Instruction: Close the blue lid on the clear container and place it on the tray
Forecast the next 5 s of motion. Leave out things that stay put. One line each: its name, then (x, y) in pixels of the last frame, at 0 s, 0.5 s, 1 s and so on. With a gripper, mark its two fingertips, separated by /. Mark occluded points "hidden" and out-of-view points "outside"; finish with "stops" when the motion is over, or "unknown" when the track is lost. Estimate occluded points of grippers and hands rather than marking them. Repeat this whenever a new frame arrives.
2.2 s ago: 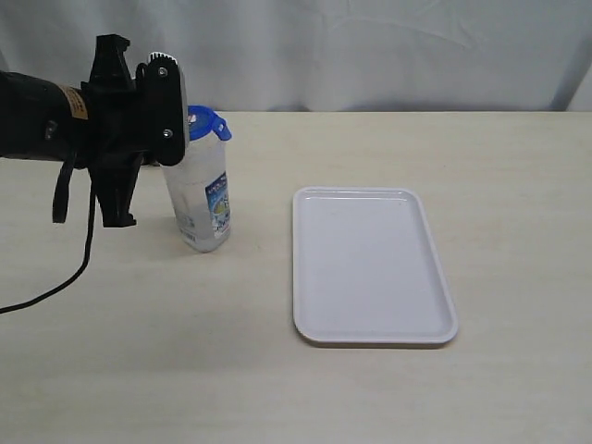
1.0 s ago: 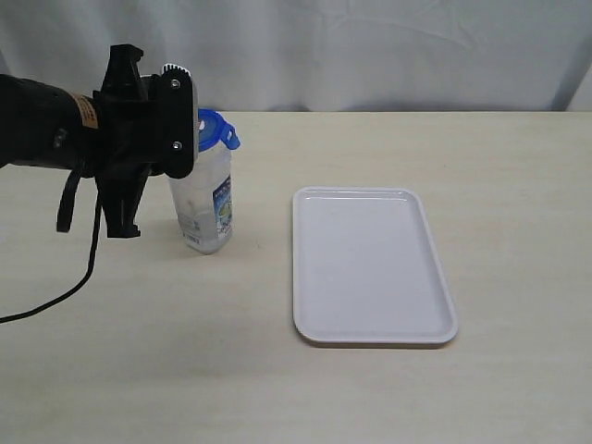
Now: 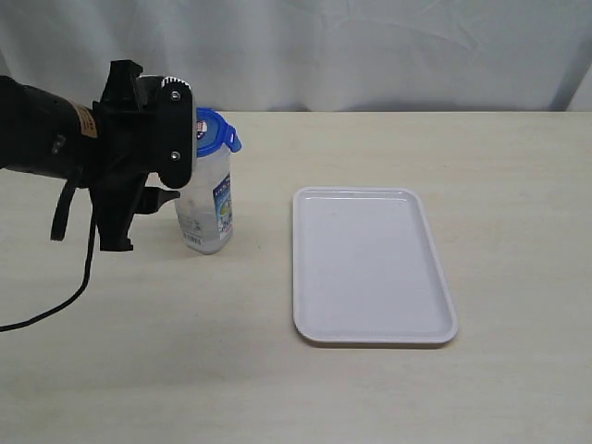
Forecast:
robot's left gripper: (177, 142)/(176, 197) (132, 85)/(162, 127) (71, 85)/(74, 86) (114, 98)/(116, 98) (131, 122)/(133, 123) (119, 132)/(121, 133) (137, 146)/(139, 147) (137, 152)/(138, 153) (136, 149)/(138, 150) (135, 145)/(137, 146) (132, 141)/(134, 141)
robot's right gripper: outside outside outside outside outside (508, 117)/(512, 117) (346, 85)/(350, 85) (267, 99)/(270, 98) (239, 124)/(240, 122) (235, 136)/(237, 134) (241, 141)/(243, 139)

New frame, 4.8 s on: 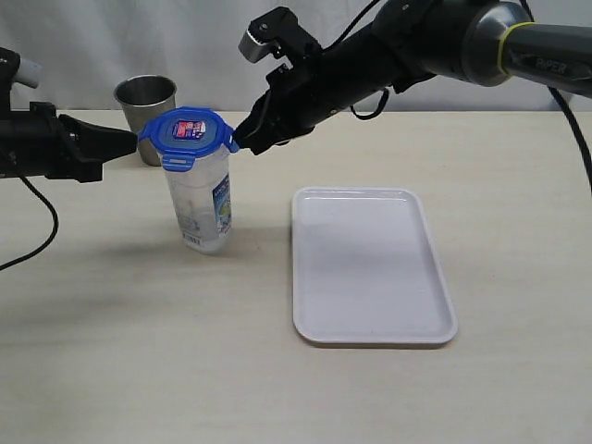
robot's left gripper: (134, 139)/(136, 140) (147, 154)/(148, 155) (146, 157)/(148, 158) (146, 151)/(148, 152) (144, 143)/(146, 144) (144, 143)/(146, 144) (144, 143)/(146, 144) (144, 143)/(146, 144) (144, 143)/(146, 144) (130, 148)/(132, 149) (53, 173)/(55, 174)
robot's right gripper: (236, 141)/(238, 140) (240, 107)/(242, 106) (241, 126)/(243, 124) (232, 140)/(234, 138) (236, 148)/(238, 146) (238, 149)/(240, 147) (244, 124)/(246, 122) (178, 117)/(181, 115) (184, 141)/(186, 139) (188, 139)/(190, 137) (191, 130)/(193, 129)

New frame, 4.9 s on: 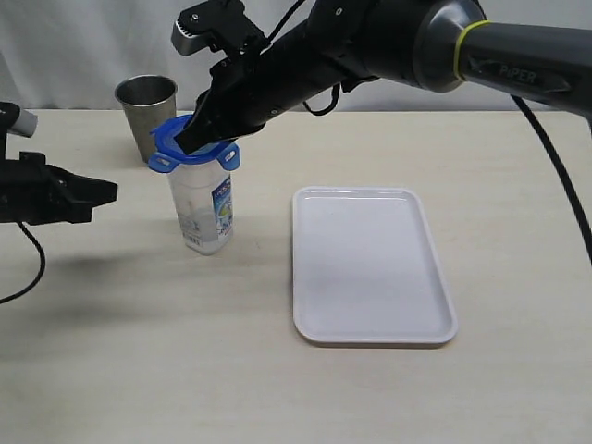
robot's left gripper: (114, 188)/(116, 189) outside outside (18, 132)/(33, 136) (85, 200)/(144, 236) (150, 193)/(197, 237) (158, 190)/(203, 228) (166, 185)/(215, 223) (172, 186)/(220, 226) (186, 158)/(237, 197) (184, 153)/(236, 190)
robot's right gripper: (190, 135)/(192, 134) (188, 98)/(190, 96) (188, 102)/(191, 100) (189, 101)/(191, 99) (188, 103)/(191, 101) (188, 105)/(191, 104) (190, 106)/(193, 104) stops

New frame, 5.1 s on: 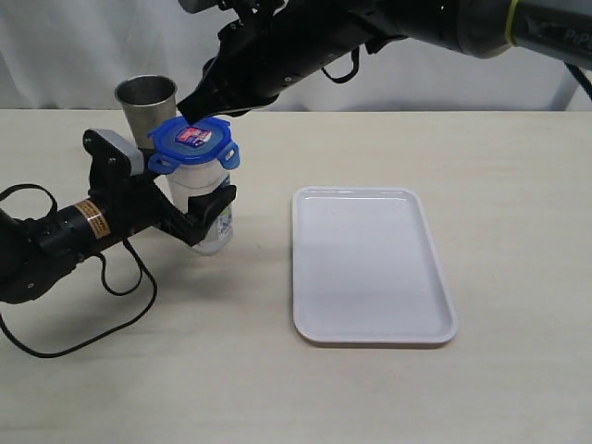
clear plastic container: (200, 193) (200, 194) (206, 197) (216, 212) (205, 224) (202, 227) stops
blue snap-lock lid: (192, 141) (193, 141) (201, 147) (214, 168) (198, 175) (193, 176) stops
robot's left gripper: (184, 152)/(236, 190) (184, 152)/(236, 189) (201, 159)/(240, 190) (228, 176)/(245, 224) (222, 191)/(229, 240) stops
robot's right gripper: (197, 108)/(199, 107) (209, 112)/(213, 109) (233, 107)/(270, 94) (266, 112)/(303, 104) (213, 122)/(249, 130) (216, 149)/(245, 157) (206, 172)/(237, 177) (202, 179)/(231, 183) (199, 177)/(228, 181) (205, 118)/(233, 102) (199, 210)/(201, 176)

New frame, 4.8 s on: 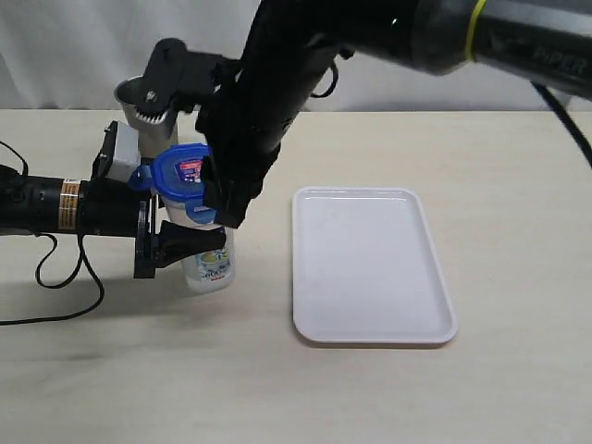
clear plastic container: (201, 228) (197, 222) (196, 219) (190, 200) (207, 203) (225, 208) (225, 210) (228, 218) (227, 227) (224, 235) (221, 233)
blue snap-lock lid: (192, 175) (189, 169) (188, 169) (190, 194) (210, 205) (228, 212) (229, 216) (231, 226) (231, 238) (228, 248) (225, 245)
robot's left gripper: (221, 194)/(227, 241) (218, 189)/(228, 233) (216, 186)/(227, 230) (221, 181)/(224, 241) (237, 176)/(236, 242) (255, 180)/(253, 245) (252, 186)/(250, 250) (253, 185)/(251, 249) (254, 196)/(248, 261) (250, 200)/(241, 265) (248, 210)/(235, 280)
robot's right gripper: (211, 204)/(217, 171) (205, 218)/(201, 181) (208, 218)/(200, 178) (208, 193)/(209, 148) (191, 188)/(200, 149) (235, 193)/(239, 157) (229, 210)/(232, 175) (231, 207)/(230, 167) (235, 226)/(234, 197) (234, 233)/(233, 211) (228, 257)/(227, 237)

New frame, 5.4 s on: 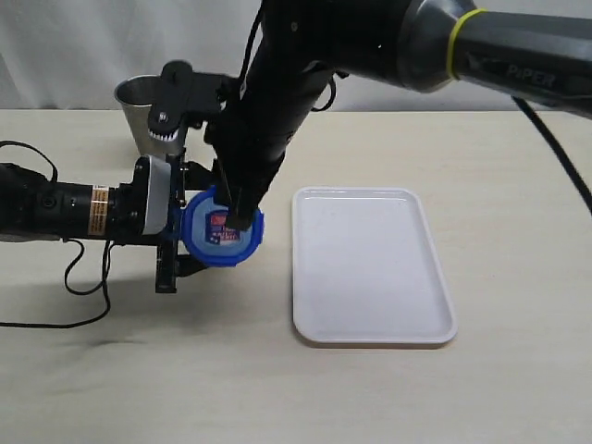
clear plastic container: (219, 220) (218, 203) (218, 205) (217, 206) (216, 207) (215, 205) (215, 203) (214, 196) (213, 196) (212, 204) (213, 209)
blue snap-lock lid: (221, 228) (216, 154) (216, 154) (216, 155) (216, 155) (215, 153) (215, 153) (215, 147) (228, 153) (226, 161) (215, 163)
robot's left gripper: (248, 189)/(246, 259) (235, 163)/(254, 204) (234, 169)/(253, 206) (233, 171)/(252, 208) (229, 173)/(249, 222) (217, 180)/(235, 229) (220, 181)/(238, 224) (223, 184)/(237, 231) (221, 177)/(234, 225) (219, 187)/(231, 233) (221, 186)/(232, 232)
robot's right gripper: (222, 202)/(225, 182) (224, 127)/(240, 118) (222, 160)/(237, 151) (222, 160)/(237, 152) (222, 161)/(237, 152) (222, 162)/(237, 153) (222, 161)/(237, 153) (224, 128)/(239, 119) (243, 159)/(258, 150) (263, 187)/(277, 177) (200, 115)/(235, 104)

